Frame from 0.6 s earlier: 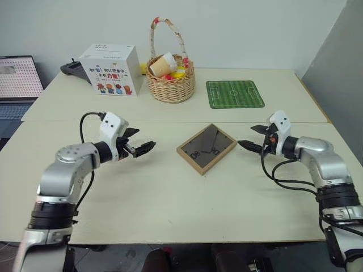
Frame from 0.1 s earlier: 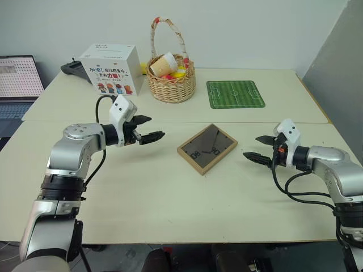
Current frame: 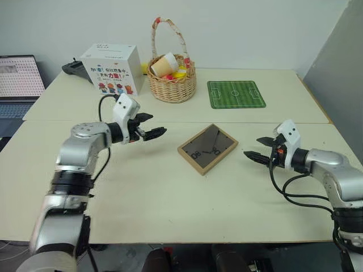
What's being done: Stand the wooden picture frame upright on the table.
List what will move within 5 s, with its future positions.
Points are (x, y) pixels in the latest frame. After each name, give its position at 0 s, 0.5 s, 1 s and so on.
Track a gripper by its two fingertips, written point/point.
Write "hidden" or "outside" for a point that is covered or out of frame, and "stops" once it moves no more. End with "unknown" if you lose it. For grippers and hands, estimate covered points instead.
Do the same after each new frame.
wooden picture frame: (207, 149) (206, 149) (205, 149) (202, 158) (198, 168) (195, 169) (184, 171) (179, 172) (179, 155) (184, 142) (186, 143)
left gripper: (153, 116)/(167, 129) (169, 128)/(176, 137) (185, 141)/(186, 144) (180, 155)/(180, 157) (168, 166)/(170, 168) (174, 175)/(172, 176) (186, 181)/(182, 183) (189, 186)/(185, 188) (185, 175)/(183, 177) (185, 165)/(183, 165) (189, 166)/(187, 167)
right gripper: (256, 139)/(243, 152) (243, 143)/(235, 153) (231, 146)/(226, 154) (226, 153)/(223, 158) (224, 162)/(222, 164) (218, 162)/(216, 164) (206, 166)/(205, 168) (206, 161)/(204, 164) (211, 140)/(208, 144) (191, 125)/(182, 141) (217, 123)/(209, 143)

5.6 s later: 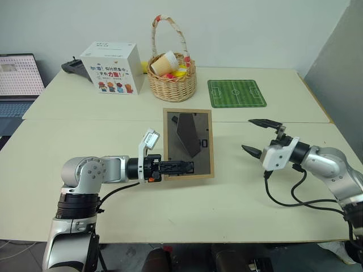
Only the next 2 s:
wooden picture frame: (188, 144) (195, 155) (199, 159) (198, 142) (193, 132)
left gripper: (194, 167)/(191, 169) (200, 180)/(197, 181) (204, 180)/(200, 183) (180, 154)/(176, 158) (158, 136)/(167, 146)
right gripper: (248, 120)/(242, 146) (216, 124)/(216, 143) (208, 132)/(210, 142) (211, 129)/(210, 138) (203, 140)/(200, 147)

